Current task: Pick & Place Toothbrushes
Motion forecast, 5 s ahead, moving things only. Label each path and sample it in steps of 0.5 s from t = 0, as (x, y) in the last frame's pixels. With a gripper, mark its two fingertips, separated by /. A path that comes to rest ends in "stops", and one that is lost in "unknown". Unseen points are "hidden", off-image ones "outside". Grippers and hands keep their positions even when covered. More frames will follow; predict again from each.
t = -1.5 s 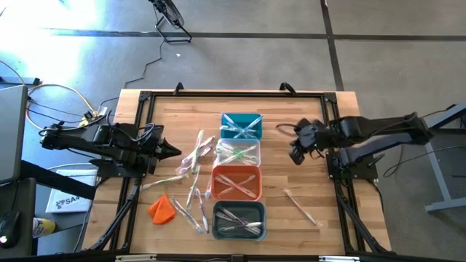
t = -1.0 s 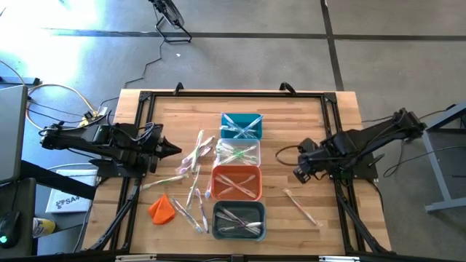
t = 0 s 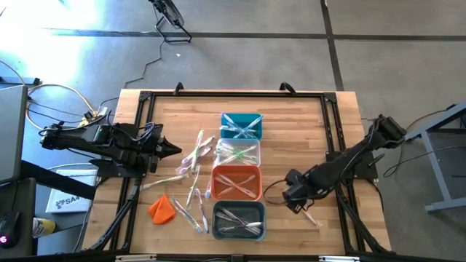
wrapped orange toothbrush: (302, 207) (302, 207) (302, 207) (302, 207) (302, 207) (303, 207) (304, 207) (304, 207) (296, 198) (281, 181) (260, 161)
robot's right gripper: (298, 197)/(303, 191) (306, 210)/(311, 204) (303, 214)/(310, 208) (302, 218)/(309, 212) (303, 217)/(308, 213) (305, 216)/(308, 214) (306, 216)/(307, 215) (306, 216)/(306, 215) (297, 206)/(298, 205) (282, 189)/(283, 189) (261, 166)/(261, 165)

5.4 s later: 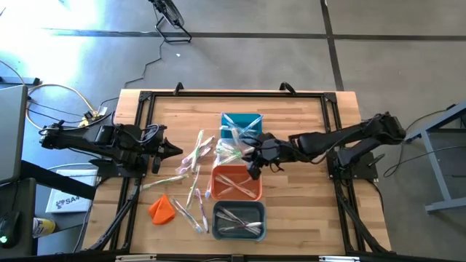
wrapped orange toothbrush: (244, 152) (232, 162) (233, 170) (235, 176) (236, 181) stops
robot's left gripper: (183, 151)/(183, 151) (183, 147)/(183, 147) (184, 147)/(184, 147) (184, 147)/(184, 147) (184, 147)/(184, 147) (184, 147)/(184, 147) (184, 147)/(184, 147) (184, 148)/(184, 148) (184, 150)/(184, 150) (192, 146)/(192, 146) (192, 142)/(192, 142)
robot's right gripper: (243, 157)/(243, 157) (230, 169)/(230, 168) (232, 177)/(232, 176) (241, 180)/(241, 179) (239, 187)/(239, 186) (242, 187)/(242, 184) (242, 186)/(242, 178) (245, 167)/(245, 161) (259, 150)/(259, 150) (266, 130)/(266, 130) (267, 124)/(267, 124)

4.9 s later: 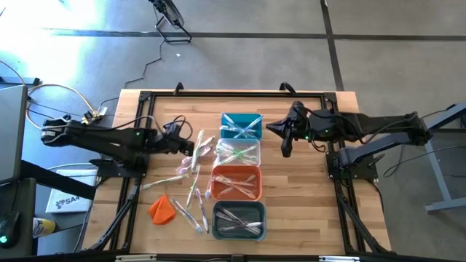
wrapped green toothbrush: (197, 151) (197, 151) (197, 151) (197, 151) (197, 151) (197, 151) (197, 151) (197, 151) (197, 148) (200, 130) (207, 126)
robot's left gripper: (192, 143)/(192, 143) (198, 131)/(198, 131) (194, 125)/(197, 126) (194, 130)/(199, 131) (199, 134)/(204, 135) (198, 135)/(204, 136) (200, 133)/(205, 134) (202, 135)/(206, 136) (205, 134)/(205, 134) (207, 108)/(207, 108) (218, 108)/(219, 108)
robot's right gripper: (267, 126)/(267, 126) (270, 110)/(270, 110) (274, 99)/(274, 99) (277, 93)/(277, 92) (277, 91)/(278, 91) (277, 91)/(278, 91) (277, 91)/(278, 91) (277, 91)/(277, 91) (277, 91)/(277, 91) (277, 92)/(277, 91) (281, 90)/(281, 90)

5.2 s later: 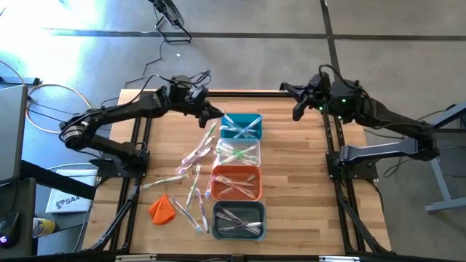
wrapped green toothbrush: (210, 131) (217, 136) (225, 140) (228, 144) (231, 148) (234, 152) stops
robot's left gripper: (224, 114)/(224, 114) (234, 119)/(234, 120) (245, 125)/(245, 126) (250, 134)/(250, 135) (254, 136)/(254, 137) (253, 140)/(254, 141) (252, 140)/(254, 144) (257, 139)/(259, 144) (257, 135)/(259, 140) (255, 122)/(255, 124) (238, 106)/(239, 107)

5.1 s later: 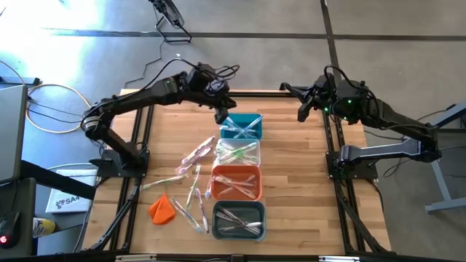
robot's left gripper: (235, 104)/(236, 105) (231, 109)/(231, 111) (228, 120)/(228, 121) (213, 113)/(213, 114) (203, 121)/(204, 123) (203, 121)/(204, 122) (203, 121)/(204, 122) (203, 122)/(204, 123) (206, 119)/(207, 120) (205, 120)/(205, 121) (203, 122)/(204, 123)

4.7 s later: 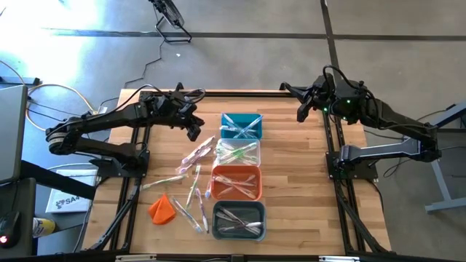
robot's left gripper: (203, 121)/(204, 123) (196, 128)/(197, 129) (193, 131)/(194, 133) (186, 135)/(190, 139) (185, 136)/(190, 140) (191, 142)/(196, 146) (195, 143)/(200, 148) (198, 144)/(203, 149) (198, 144)/(203, 148) (201, 144)/(206, 148) (204, 139)/(209, 144)

